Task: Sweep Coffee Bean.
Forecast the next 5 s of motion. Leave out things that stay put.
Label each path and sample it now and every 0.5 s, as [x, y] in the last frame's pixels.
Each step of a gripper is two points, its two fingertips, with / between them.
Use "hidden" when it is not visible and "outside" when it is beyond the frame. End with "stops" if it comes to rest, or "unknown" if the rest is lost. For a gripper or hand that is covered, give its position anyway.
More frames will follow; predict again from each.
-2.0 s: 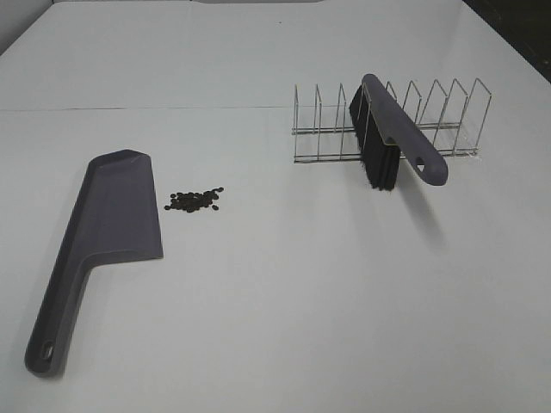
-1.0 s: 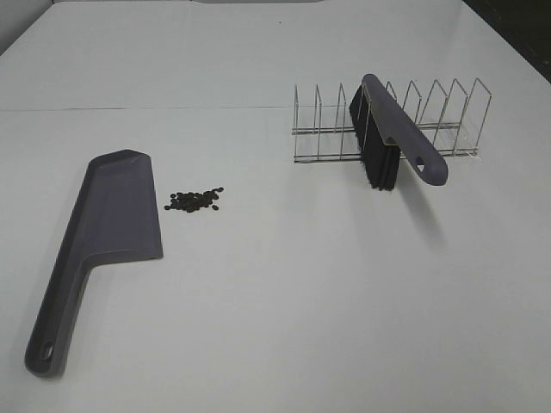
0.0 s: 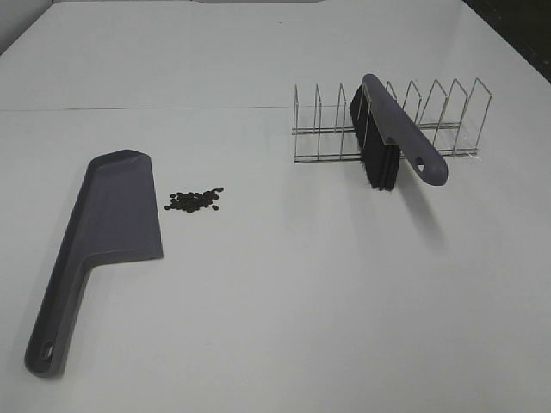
gray dustpan: [100, 241] [100, 241] [100, 241] [100, 241] [100, 241] [100, 241] [100, 241] [100, 241] [103, 241] [102, 236] [52, 218]
left gripper: outside outside outside outside outside outside [9, 299]/[76, 285] [30, 309]/[107, 297] [42, 310]/[106, 302] [47, 293]/[77, 296] [6, 268]/[9, 269]

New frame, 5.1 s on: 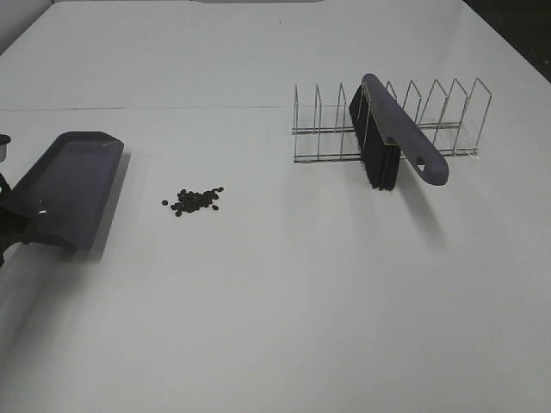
gray dustpan: [46, 215] [49, 214] [57, 227] [66, 233] stops
gray hand brush with black bristles: [390, 135] [390, 135] [390, 135] [390, 135] [390, 135] [392, 135] [394, 134] [402, 115] [422, 58] [448, 44] [445, 68]
left gripper: [0, 264]/[0, 265] [0, 262]/[2, 265] [0, 275]/[7, 279] [0, 281]/[14, 285] [0, 280]/[19, 285] [0, 283]/[19, 287] [0, 285]/[19, 289] [0, 286]/[19, 291] [0, 286]/[19, 291] [0, 286]/[18, 291] [0, 283]/[15, 288]
right gripper: outside outside outside outside [367, 61]/[434, 58] [372, 86]/[423, 80] [378, 110]/[413, 101] [387, 106]/[413, 96] [403, 47]/[431, 36] [437, 27]/[468, 16] [433, 48]/[467, 38]

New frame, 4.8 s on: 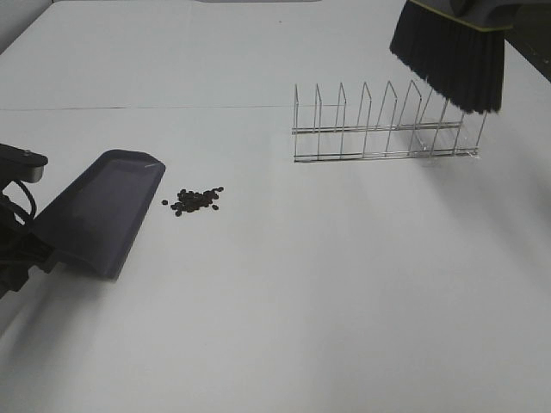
gray dustpan: [71, 238] [67, 232] [67, 234] [68, 236] [73, 241] [77, 243] [77, 243] [78, 241] [82, 228] [85, 215] [83, 215]
gray hand brush with black bristles: [463, 36] [419, 116] [358, 169] [278, 179] [232, 198] [172, 198] [132, 181] [141, 116] [241, 77] [336, 37] [416, 108]
pile of coffee beans: [195, 201] [195, 201] [195, 201] [194, 201] [193, 201] [146, 213] [97, 221] [95, 219] [96, 206] [96, 191] [95, 192]
left gripper: [0, 286]/[17, 291] [0, 278]/[12, 283] [0, 284]/[9, 289] [0, 288]/[11, 293] [0, 295]/[19, 300] [0, 300]/[26, 306] [0, 301]/[28, 307] [1, 299]/[32, 305] [6, 286]/[38, 292] [10, 272]/[45, 279] [8, 273]/[43, 279]
right gripper: [457, 15]/[491, 3] [397, 99]/[433, 89] [331, 160]/[363, 151] [252, 172]/[279, 164] [205, 191]/[232, 183] [150, 190]/[179, 182] [119, 167]/[151, 160] [124, 107]/[157, 98] [217, 68]/[250, 57] [305, 28]/[338, 14] [390, 96]/[429, 83]

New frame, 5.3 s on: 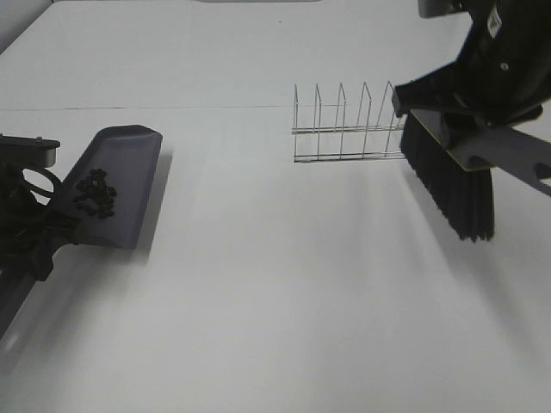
gray dustpan: [83, 217] [84, 216] [85, 214] [86, 215] [88, 215] [90, 215] [90, 216] [91, 217] [92, 218] [94, 217] [102, 201]
gray hand brush with black bristles: [473, 162] [471, 157] [459, 182] [456, 159] [450, 148] [445, 142] [451, 146] [448, 146] stops
pile of coffee beans: [95, 194] [96, 193] [98, 191] [98, 193] [99, 194] [100, 194] [101, 195] [102, 196] [102, 197] [104, 196] [111, 182]
left gripper: [8, 274]/[42, 281] [9, 273]/[44, 280] [11, 271]/[46, 277] [11, 272]/[47, 278] [13, 272]/[50, 279] [16, 273]/[53, 279] [16, 274]/[53, 280] [17, 274]/[55, 280] [18, 275]/[57, 281] [22, 274]/[60, 279] [38, 261]/[76, 264]
right gripper: [449, 148]/[492, 136] [446, 137]/[488, 131] [437, 168]/[474, 163] [436, 149]/[471, 144] [431, 136]/[464, 131] [426, 128]/[456, 123] [435, 137]/[466, 130] [426, 120]/[475, 118] [417, 101]/[486, 104] [432, 80]/[515, 75] [443, 86]/[534, 83]

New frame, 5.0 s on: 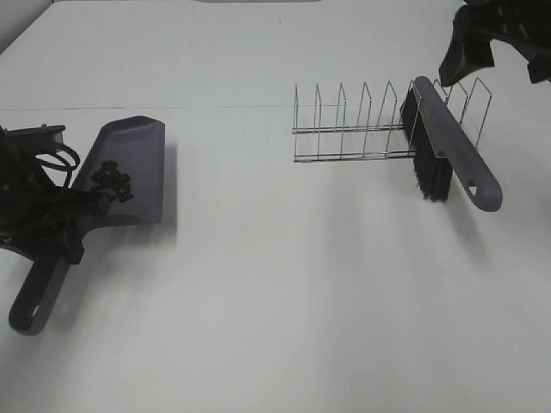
gray dustpan: [102, 201] [119, 200] [134, 199] stops
pile of coffee beans: [111, 182] [127, 182] [140, 183] stops
left gripper: [38, 261]/[76, 264] [59, 253]/[94, 258] [75, 248]/[116, 251] [54, 235]/[133, 229] [19, 189]/[100, 182] [0, 165]/[53, 157] outside outside outside outside outside
right gripper: [443, 86]/[534, 83] [466, 128]/[543, 126] [487, 164]/[549, 164] [493, 176]/[549, 176] [506, 198]/[549, 200] outside outside outside outside outside outside

